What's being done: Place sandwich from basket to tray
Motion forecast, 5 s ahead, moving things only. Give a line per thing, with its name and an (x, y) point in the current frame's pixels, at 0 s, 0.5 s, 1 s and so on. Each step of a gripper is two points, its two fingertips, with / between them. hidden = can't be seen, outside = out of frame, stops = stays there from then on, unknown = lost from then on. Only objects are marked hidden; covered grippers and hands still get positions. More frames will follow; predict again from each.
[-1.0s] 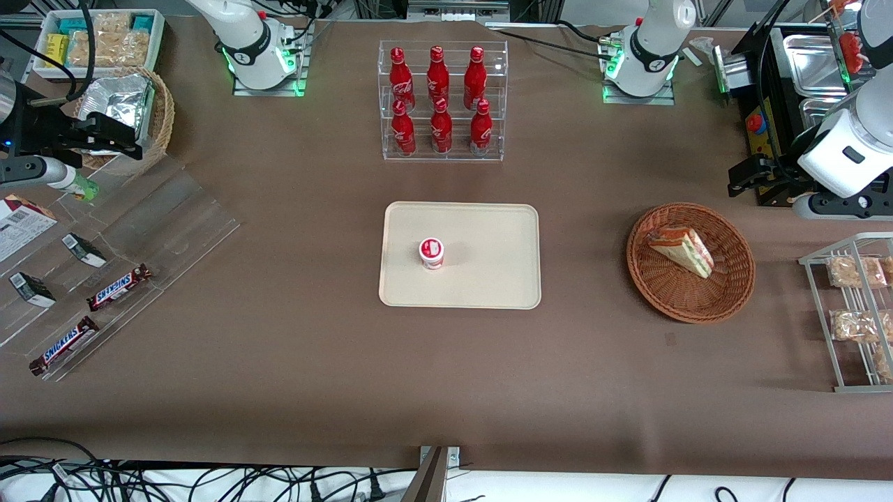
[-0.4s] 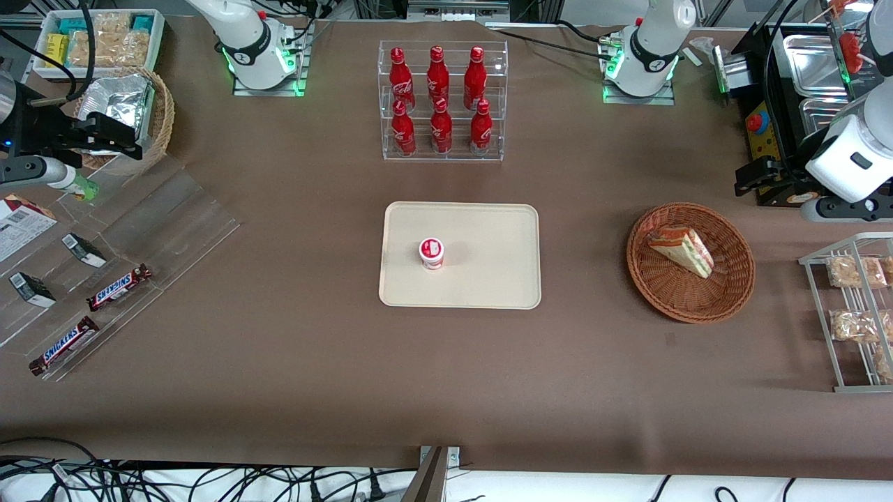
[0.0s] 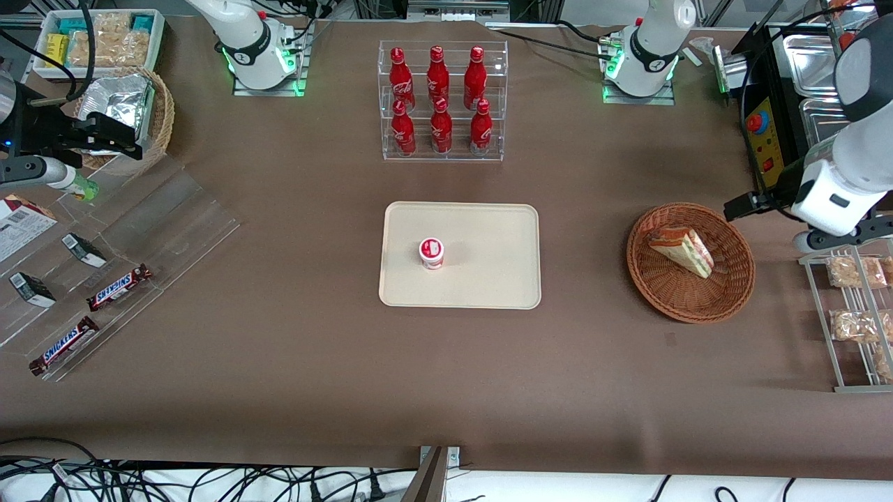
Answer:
wrapped triangular sandwich: (684, 251) (684, 251) (684, 251) (684, 251) (684, 251) (684, 251) (706, 253) (698, 245) (635, 236) (561, 236) (525, 246)
gripper: (728, 216)/(776, 205) (710, 242)/(744, 216) (691, 252)/(716, 225) (687, 256)/(707, 229) (674, 258)/(692, 233) (678, 253)/(685, 243) (697, 249)/(702, 243) (715, 234)/(723, 228) (622, 222)/(631, 219) (535, 213)/(544, 214) (517, 230)/(526, 232)

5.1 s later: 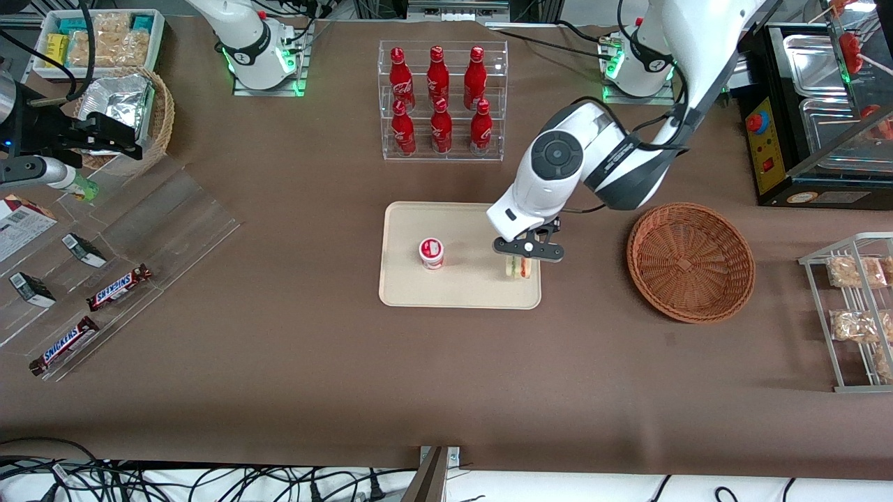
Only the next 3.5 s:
gripper: (515, 234)/(524, 235) (501, 240)/(508, 240) (490, 240)/(513, 241) (486, 256)/(525, 254) (542, 264)/(586, 246) (580, 245)/(625, 221) (657, 237)/(706, 217) (737, 212)/(793, 208)

